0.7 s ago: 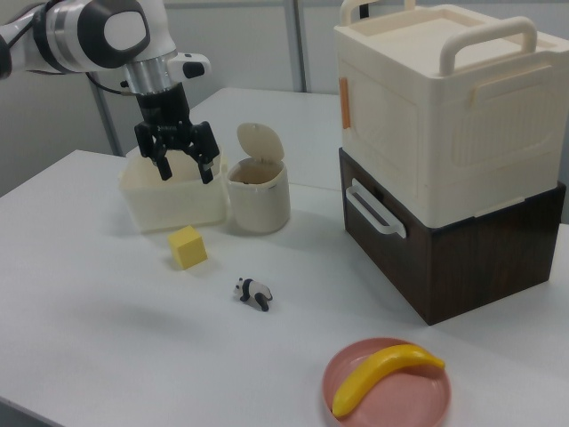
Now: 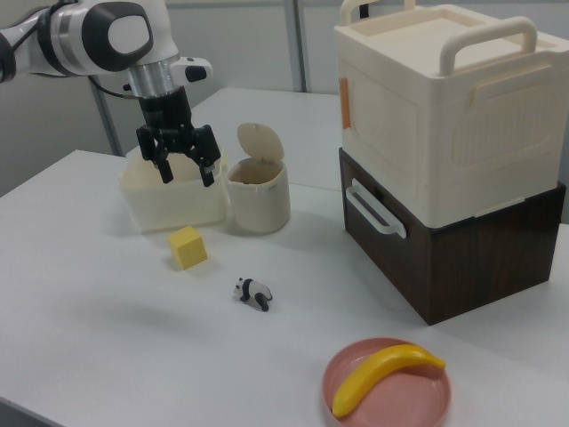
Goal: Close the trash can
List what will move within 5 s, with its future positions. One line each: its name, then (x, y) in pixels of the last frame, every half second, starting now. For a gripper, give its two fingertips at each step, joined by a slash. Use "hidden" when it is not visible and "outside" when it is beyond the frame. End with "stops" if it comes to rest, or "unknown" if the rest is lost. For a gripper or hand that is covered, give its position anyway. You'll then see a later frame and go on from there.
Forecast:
gripper: (210, 184)/(172, 182) (208, 185)/(171, 183) (192, 191)/(183, 190) (188, 175)/(187, 175) (223, 143)/(223, 143) (241, 111)/(241, 111) (255, 108)/(255, 108) (262, 119)/(262, 119) (266, 124)/(266, 124) (262, 150)/(262, 150) (259, 170)/(258, 170)

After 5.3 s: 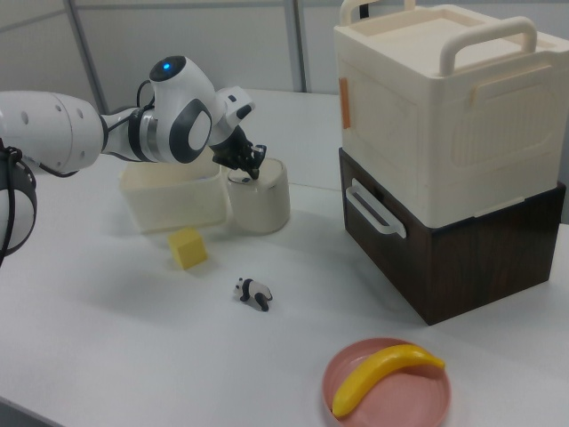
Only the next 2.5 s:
gripper: (257, 175)/(257, 175) (257, 180)/(257, 180) (253, 164)/(253, 164) (226, 166)/(226, 166) (213, 171)/(201, 171) (221, 172)/(183, 171)

